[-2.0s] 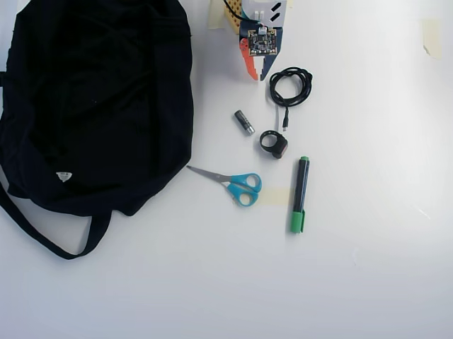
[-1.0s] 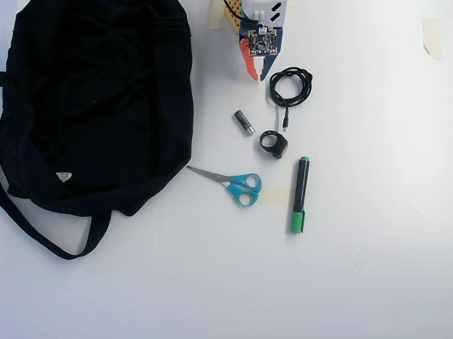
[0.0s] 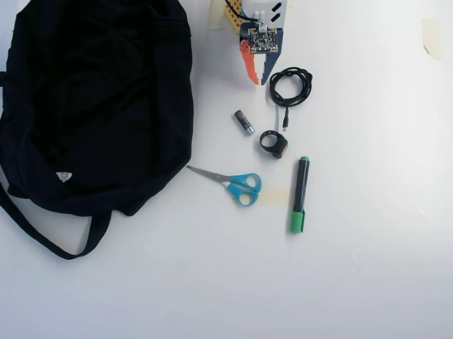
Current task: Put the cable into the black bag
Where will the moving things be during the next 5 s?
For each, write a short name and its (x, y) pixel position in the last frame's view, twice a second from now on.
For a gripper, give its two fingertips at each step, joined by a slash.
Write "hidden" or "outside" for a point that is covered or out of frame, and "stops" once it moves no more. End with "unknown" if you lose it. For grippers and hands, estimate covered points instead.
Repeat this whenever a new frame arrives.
gripper: (262, 89)/(262, 89) (274, 108)/(274, 108) (294, 148)/(293, 148) (290, 178)/(289, 178) (283, 182)/(282, 182) (290, 183)/(290, 183) (283, 136)/(283, 136) (274, 101)/(274, 101) (273, 93)/(273, 93) (273, 92)/(261, 105) (288, 100)/(273, 117)

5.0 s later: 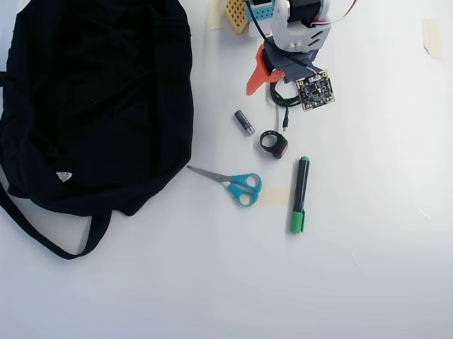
coiled black cable: (290, 90) (290, 90) (290, 90) (290, 90) (295, 92) (298, 91) (295, 86) (224, 83) (154, 80) (109, 75) (107, 73)
gripper: (288, 100)/(273, 117) (287, 104)/(273, 120) (285, 106)/(271, 121) (285, 108)/(271, 123) (285, 108)/(284, 109) (287, 111)/(287, 111) (293, 105)/(292, 105) (228, 110)/(227, 110) (155, 89)/(154, 89) (87, 65)/(79, 58) (222, 107)/(221, 107)

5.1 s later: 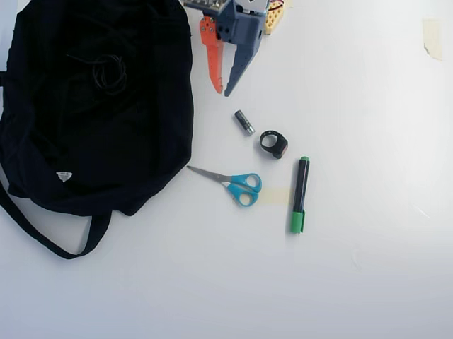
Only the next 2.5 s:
gripper: (226, 101)/(226, 101) (262, 93)/(262, 93) (267, 94)/(267, 94) (266, 85)/(266, 85) stops

